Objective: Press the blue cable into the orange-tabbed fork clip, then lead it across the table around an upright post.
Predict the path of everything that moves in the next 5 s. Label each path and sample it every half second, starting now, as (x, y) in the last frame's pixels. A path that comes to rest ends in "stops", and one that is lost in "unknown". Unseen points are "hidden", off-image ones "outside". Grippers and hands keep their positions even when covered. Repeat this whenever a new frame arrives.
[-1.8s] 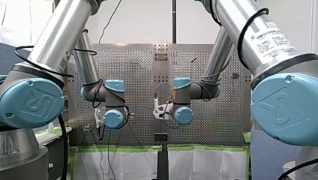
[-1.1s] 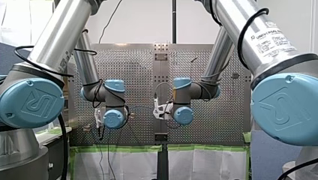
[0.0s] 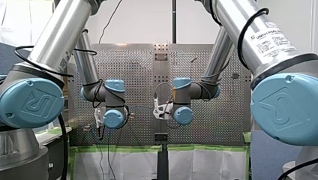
robot's left gripper: (125, 110) (125, 110) (125, 110) (125, 110) (125, 110) (125, 110) (125, 110) (124, 112) (123, 117) (125, 114) (125, 107)
robot's right gripper: (171, 106) (170, 106) (171, 106) (171, 106) (171, 106) (170, 106) (171, 116) (172, 125) (172, 125) (172, 119) (171, 105)

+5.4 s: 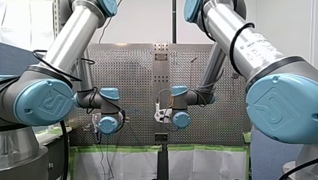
robot's left gripper: (122, 113) (119, 120) (117, 125) (112, 123) (114, 124) (115, 122) (115, 122) (116, 124) (113, 122) (111, 122) (109, 122)
robot's right gripper: (171, 111) (170, 115) (169, 123) (166, 121) (166, 123) (167, 125) (167, 126) (168, 127) (170, 124) (174, 123) (175, 124)

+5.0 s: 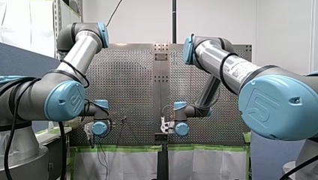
blue cable: (104, 134) (105, 134) (105, 134) (107, 133) (108, 133) (109, 133) stops
robot's left gripper: (109, 122) (109, 128) (112, 130) (116, 125) (117, 124) (117, 124) (121, 120) (127, 119) (133, 116) (133, 119) (133, 119)

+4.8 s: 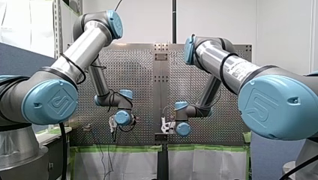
blue cable: (111, 131) (111, 131) (111, 131) (111, 131) (112, 131) (115, 129) (117, 127) (119, 124) (122, 120) (124, 116) (127, 112)
robot's left gripper: (133, 120) (132, 119) (132, 119) (132, 119) (131, 119) (133, 119) (137, 108) (138, 96) (138, 86) (141, 81) (145, 71)
robot's right gripper: (175, 125) (175, 124) (175, 124) (175, 124) (175, 124) (175, 122) (174, 111) (173, 99) (173, 84) (173, 67) (176, 49)

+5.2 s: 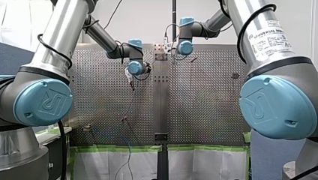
blue cable: (129, 110) (134, 112) (139, 114) (144, 115) (147, 119) (149, 118) (152, 113) (153, 108) (154, 103) (156, 100) (158, 97)
robot's left gripper: (148, 68) (153, 58) (156, 56) (161, 56) (162, 56) (167, 59) (168, 63) (169, 70) stops
robot's right gripper: (178, 47) (185, 47) (190, 47) (196, 46) (202, 48) (210, 51) (213, 63) (213, 82) (214, 98) (217, 110) (226, 121)

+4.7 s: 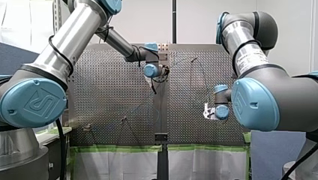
blue cable: (157, 98) (159, 96) (162, 96) (163, 94) (164, 93) (164, 91) (165, 90) (166, 90) (166, 91) stops
robot's left gripper: (167, 70) (168, 71) (171, 75) (170, 75) (173, 75) (178, 74) (181, 68) (184, 60) (189, 54) stops
robot's right gripper: (221, 115) (228, 125) (234, 130) (238, 142) (239, 160) (240, 175) (240, 174) (241, 167) (239, 159) (238, 154) (237, 154)

